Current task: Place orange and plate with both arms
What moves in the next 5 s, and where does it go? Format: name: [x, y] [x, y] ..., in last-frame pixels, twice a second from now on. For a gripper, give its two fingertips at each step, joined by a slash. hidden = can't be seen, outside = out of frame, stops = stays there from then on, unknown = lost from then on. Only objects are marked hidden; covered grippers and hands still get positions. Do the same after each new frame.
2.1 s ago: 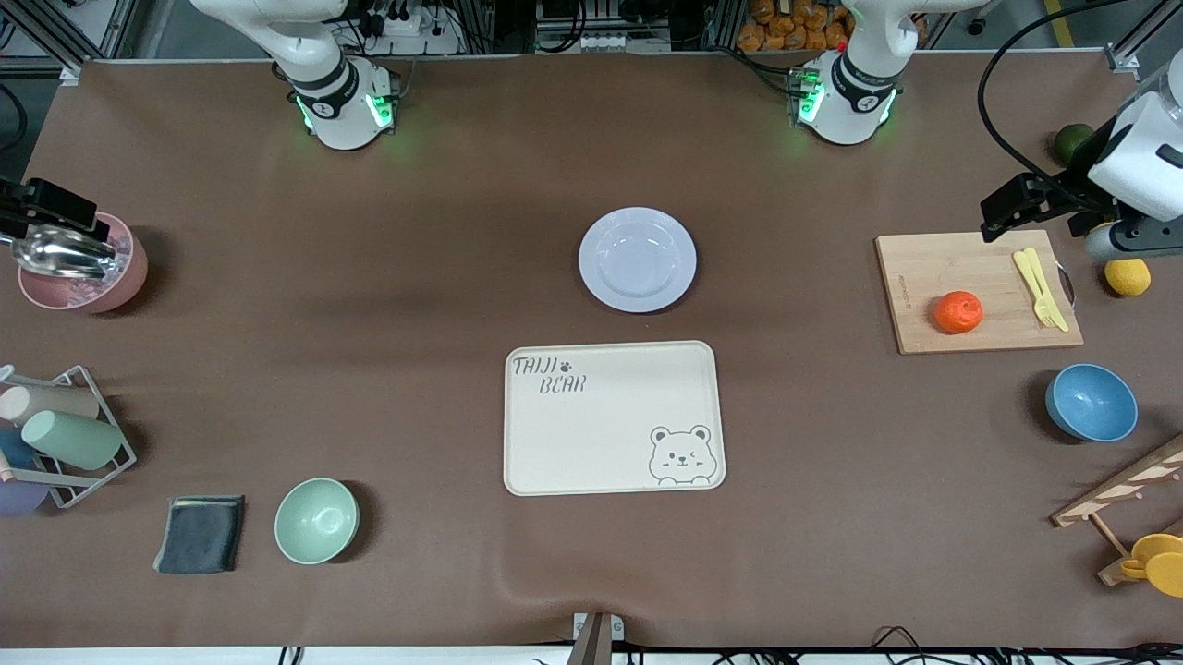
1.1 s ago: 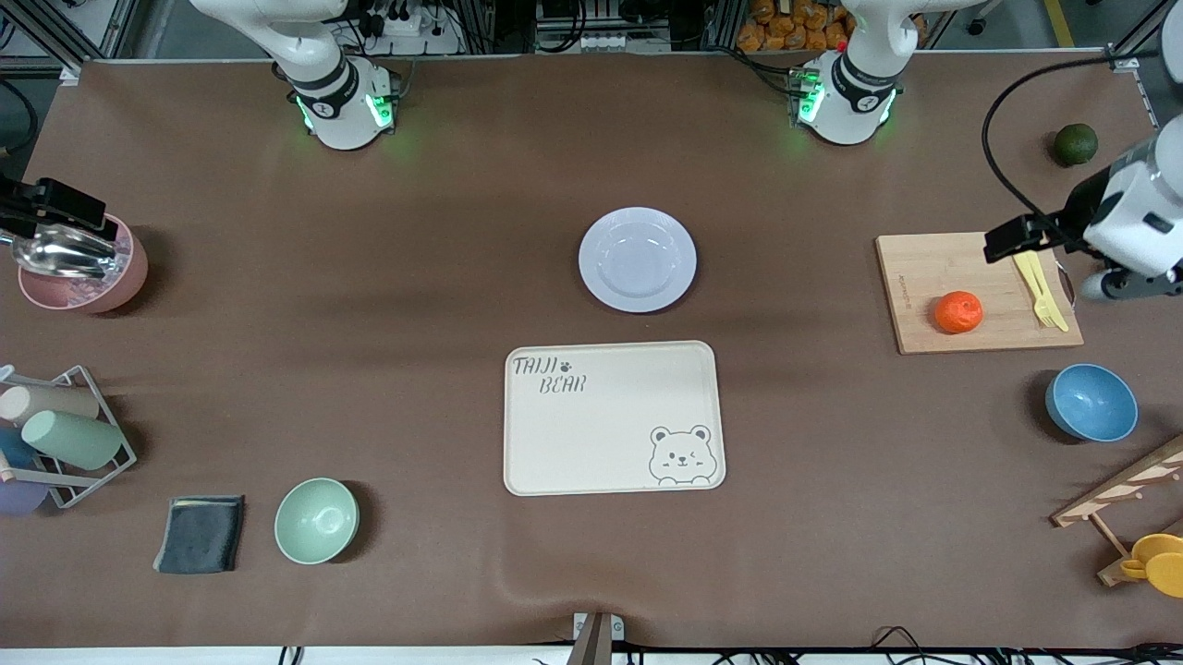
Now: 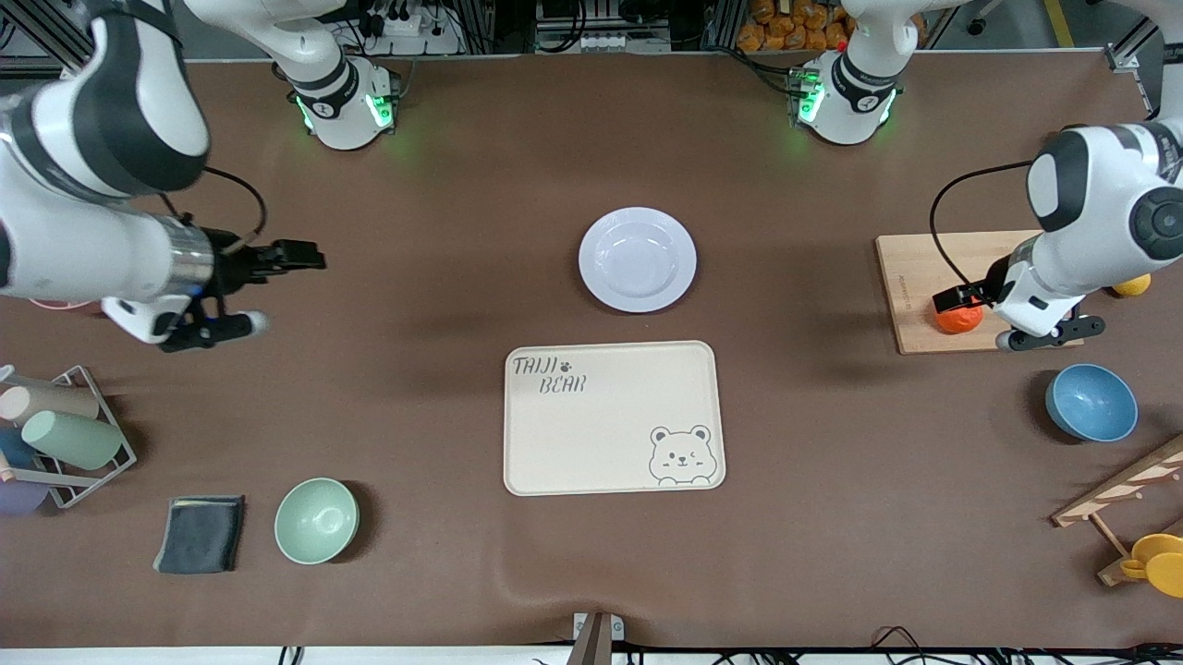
orange: [958, 312] [958, 312] [958, 312] [958, 312] [958, 312] [958, 312] [905, 306] [850, 300] hidden hidden [643, 242]
robot's left gripper: [940, 308]/[993, 296] [935, 316]/[986, 306] [931, 321]/[980, 311] [929, 321]/[978, 312] [948, 318]/[999, 310] [940, 317]/[988, 310] [942, 320]/[979, 316] [867, 315]/[906, 320] [748, 289]/[788, 293] [670, 244]/[708, 244] [621, 227]/[656, 224]
robot's right gripper: [270, 275]/[324, 262] [344, 279]/[391, 264] stops

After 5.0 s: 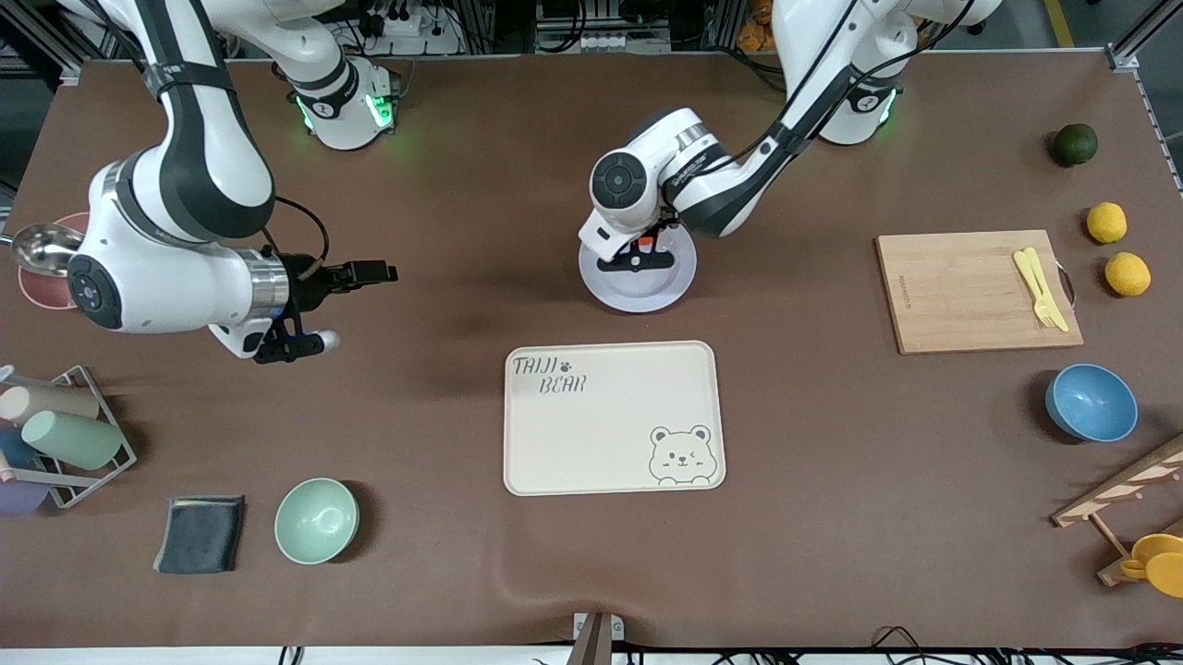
robot's left gripper: [622, 226]/[657, 224] [612, 242]/[646, 238] [609, 255]/[649, 249] [608, 276]/[659, 267] [661, 270]/[722, 256] [761, 262]/[835, 259] [900, 250]/[979, 253] [960, 250]/[1038, 247] [965, 244]/[1043, 240] stops
robot's right gripper: [349, 284]/[393, 274] [355, 284]/[399, 273] [356, 284]/[400, 273] [358, 283]/[402, 272] [380, 285]/[424, 273] [437, 284]/[478, 274] [497, 269]/[535, 263] [532, 257]/[569, 255] [563, 254]/[596, 253] [574, 257]/[603, 255] [592, 256]/[603, 256]

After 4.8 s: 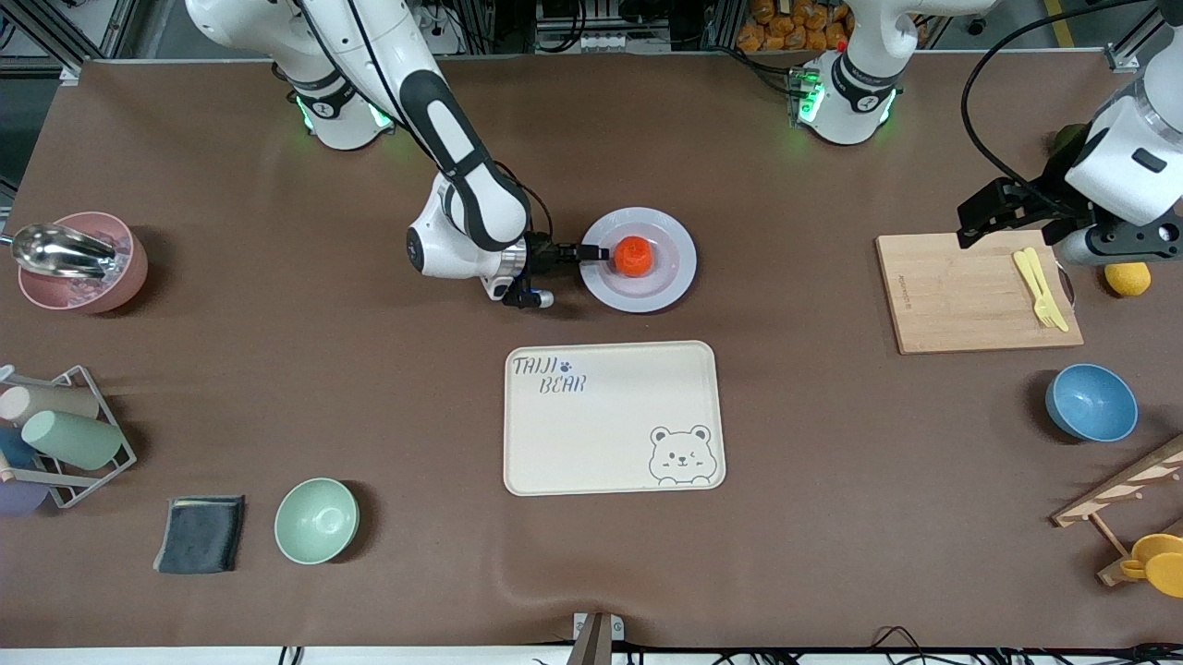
orange: [632, 255] [644, 267] [662, 282] [679, 286] [688, 307] [675, 357] [642, 406] [623, 424] stops
white plate: [638, 259] [648, 264] [657, 267] [667, 269] [674, 290] [661, 339] [630, 387] [611, 407] stops
robot's right gripper: [585, 255]/[607, 254] [600, 258]/[605, 257] [611, 259]/[615, 259] [623, 257]/[625, 257] [632, 271]/[633, 270] [614, 320]/[615, 320] [587, 367]/[587, 367] [565, 384]/[566, 384] [562, 391]/[570, 388] [550, 396]/[572, 390] [525, 401]/[553, 394]

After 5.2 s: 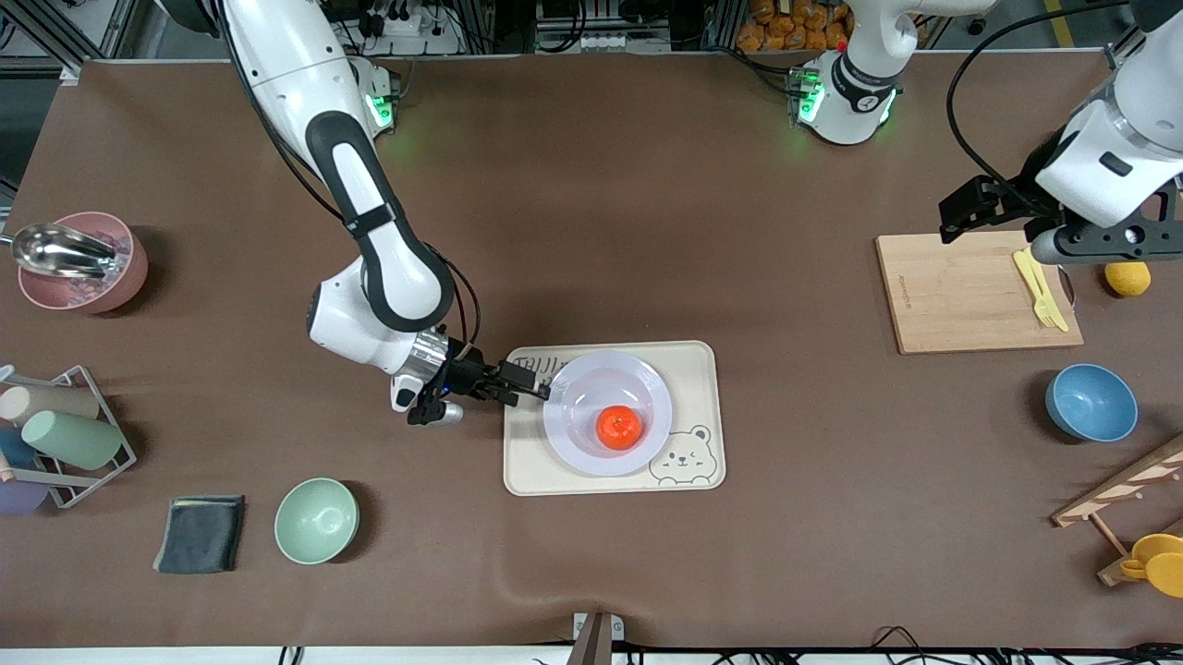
robot's right gripper: [517, 401]/[547, 396] [490, 398]/[525, 393] [423, 388]/[459, 382] [331, 361]/[372, 351] [235, 324]/[287, 309] [124, 263]/[194, 250] [56, 196]/[134, 192] [58, 204]/[136, 201] [56, 209]/[136, 206] [53, 213]/[133, 211] [46, 219]/[127, 218]

